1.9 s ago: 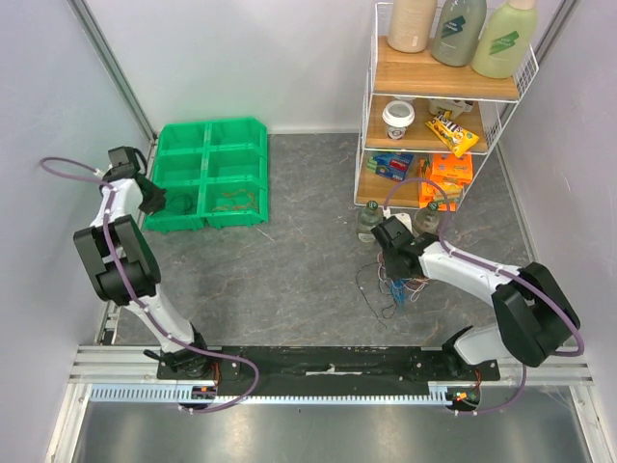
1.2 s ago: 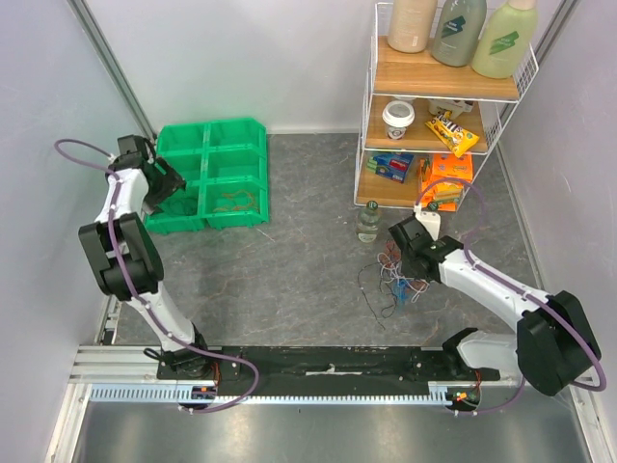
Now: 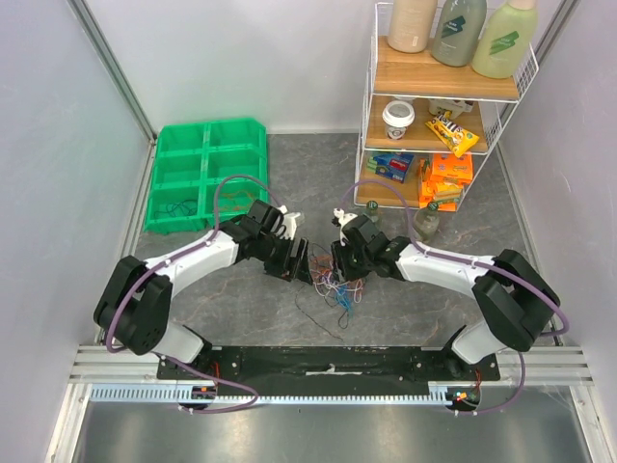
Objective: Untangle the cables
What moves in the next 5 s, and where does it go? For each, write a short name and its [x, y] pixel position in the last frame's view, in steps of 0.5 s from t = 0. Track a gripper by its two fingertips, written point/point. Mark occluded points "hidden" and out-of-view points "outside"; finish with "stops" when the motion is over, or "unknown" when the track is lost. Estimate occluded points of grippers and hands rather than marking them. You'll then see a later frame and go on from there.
black cable: [323, 299] [322, 298] [316, 283] [303, 245] [294, 211] [297, 212] [291, 191] [275, 176] [243, 156] [264, 172] [284, 188]
white cable: [333, 282] [333, 281] [334, 277] [345, 274] [350, 278] [355, 275] [355, 275] [353, 278] [349, 279] stops
white cable: [344, 285] [345, 284] [348, 282] [357, 280] [363, 284] [363, 280] [363, 280] [363, 282] [360, 284] stops
orange cable: [335, 273] [336, 273] [336, 268] [343, 262] [353, 269] [359, 266] [358, 267] [356, 272] [351, 271] stops
blue cable: [343, 298] [343, 298] [345, 294] [353, 292] [357, 299] stops
robot's left gripper: [293, 279]/[311, 283] [303, 296]/[303, 296] [285, 265]/[285, 265] [256, 200]/[256, 200] [262, 167]/[262, 167] [258, 160]/[258, 160] [255, 146]/[255, 146] [206, 97]/[206, 97] [110, 10]/[110, 10] [142, 15]/[142, 15] [252, 131]/[252, 131]
robot's right gripper: [333, 277]/[341, 275] [336, 275]/[345, 273] [348, 274]/[357, 271] [363, 272]/[372, 270] [351, 282]/[373, 269] [313, 239]/[336, 221] [306, 238]/[315, 232] [337, 260]/[337, 260] [353, 279]/[353, 279] [359, 282]/[359, 282] [367, 282]/[367, 282]

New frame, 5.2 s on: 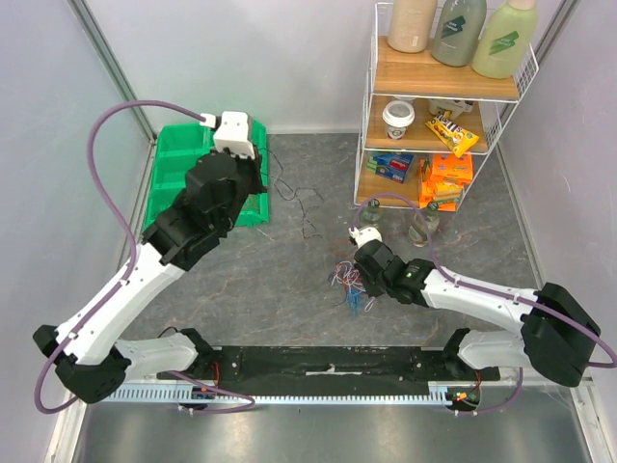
black cable: [292, 194] [300, 212] [306, 213] [288, 212] [262, 257] [262, 262] [261, 264] [261, 264] [259, 263] [250, 182] [240, 148]
robot's left gripper: [260, 155]/[260, 155] [277, 188]/[277, 188] [285, 198]/[285, 198] [266, 202]/[266, 202] [228, 223]/[228, 223] [253, 256]/[255, 256] [237, 254]/[268, 251] [229, 273]/[258, 265] [245, 267]/[245, 267] [238, 195]/[238, 195] [230, 157]/[230, 157]

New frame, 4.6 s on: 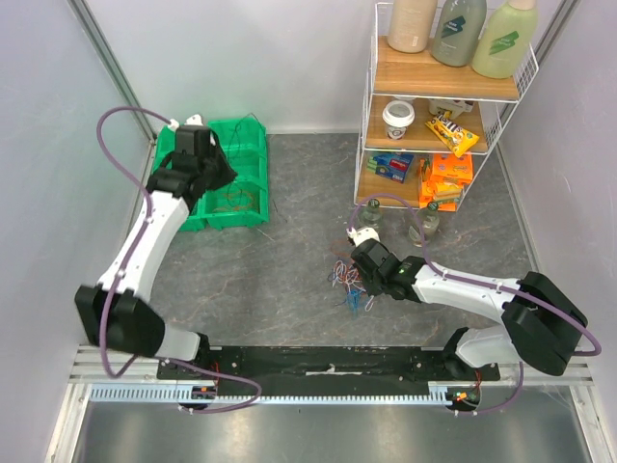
black cable: [248, 158] [238, 145] [237, 143] [242, 156] [242, 161] [241, 165] [241, 168] [241, 168] [241, 168] [241, 173] [237, 173]
robot's left gripper: [234, 174]/[234, 174] [227, 153]/[227, 153] [227, 154]/[227, 154] [221, 173]/[221, 173] [211, 175]/[233, 171] [218, 143]/[241, 139] [239, 143]/[257, 140] [244, 142]/[264, 140] [254, 145]/[258, 146] [235, 145]/[235, 145] [227, 170]/[227, 170]

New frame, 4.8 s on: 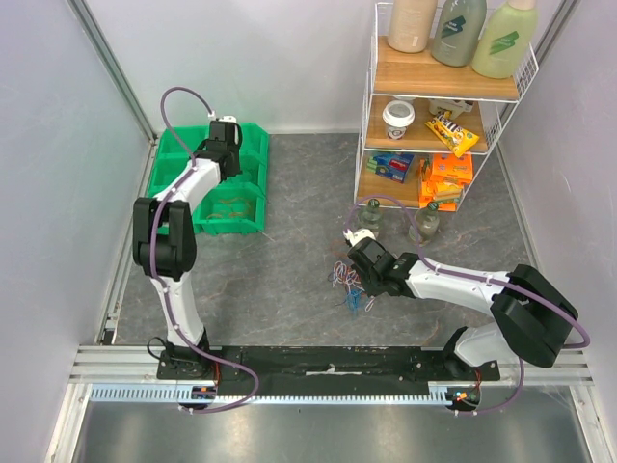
white cable: [347, 277] [347, 277] [345, 277] [345, 277] [345, 277] [345, 277] [345, 277] [344, 277] [343, 277] [339, 273] [320, 247]
robot's left gripper: [229, 170]/[229, 170] [211, 176]/[231, 172] [203, 175]/[233, 167] [240, 179]/[264, 176] [227, 170]/[227, 170] [218, 179]/[230, 179] [207, 157]/[236, 153] [280, 210]/[301, 212] [326, 261]/[340, 267] [333, 261]/[333, 261] [287, 219]/[287, 219]

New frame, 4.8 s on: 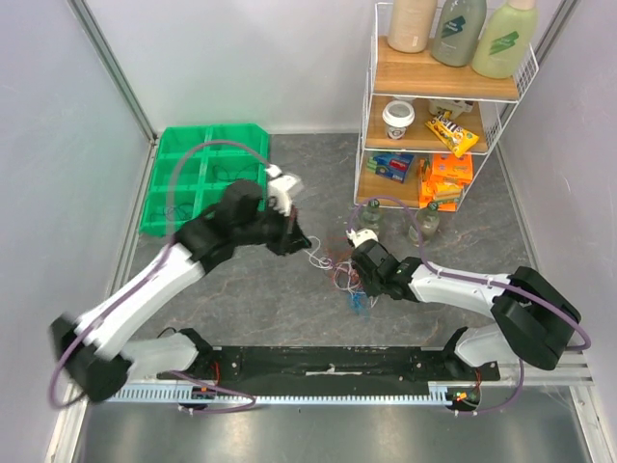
white cable: [333, 266] [297, 215] [203, 141] [247, 168] [173, 132] [191, 145] [186, 151] [179, 160] [181, 176] [175, 179] [175, 179]
white cable: [353, 281] [345, 273] stops
blue cable: [357, 297] [355, 285] [345, 283] [345, 283] stops
robot's left gripper: [311, 244]/[311, 244] [251, 157]/[251, 157] [169, 68]/[169, 68] [198, 66]/[198, 66] [164, 54]/[164, 54] [152, 70]/[152, 70] [147, 83]/[147, 83] [136, 106]/[136, 106] [171, 169]/[171, 169] [161, 178]/[185, 160] [291, 246]/[311, 247]

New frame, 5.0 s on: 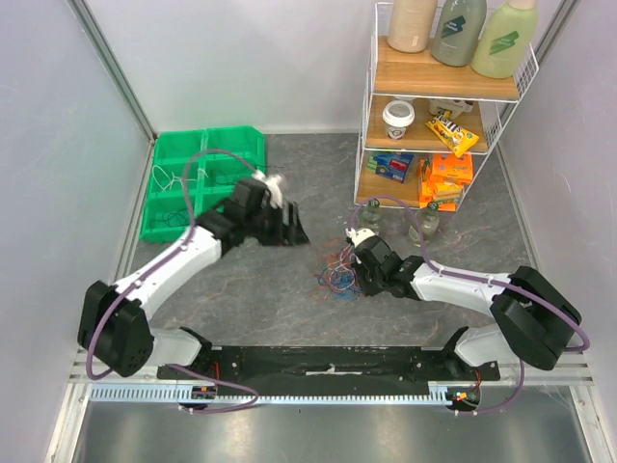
orange cable: [334, 266] [334, 268] [334, 268] [332, 267] [329, 273] [326, 291] [329, 298] [330, 300] [330, 300] [332, 280] [316, 247]
blue cable: [340, 284] [340, 284] [340, 284] [341, 283] [343, 284] [344, 288] [346, 288] [346, 288] [345, 288] [349, 290] [355, 288]
robot's left gripper: [287, 240]/[307, 240] [333, 267]/[340, 269] [326, 261]/[339, 266] [333, 260]/[333, 260] [301, 184]/[301, 184] [268, 123]/[268, 123] [328, 263]/[337, 265] [333, 272]/[341, 273] [337, 266]/[344, 267] [339, 247]/[339, 247] [294, 138]/[294, 138]
robot's right gripper: [362, 286]/[362, 286] [362, 287]/[362, 287] [362, 287]/[362, 287] [363, 286]/[363, 286] [364, 279]/[364, 279] [365, 280]/[365, 280] [364, 282]/[373, 278] [365, 287]/[374, 283] [364, 291]/[375, 286] [364, 287]/[377, 282] [379, 281]/[379, 281]

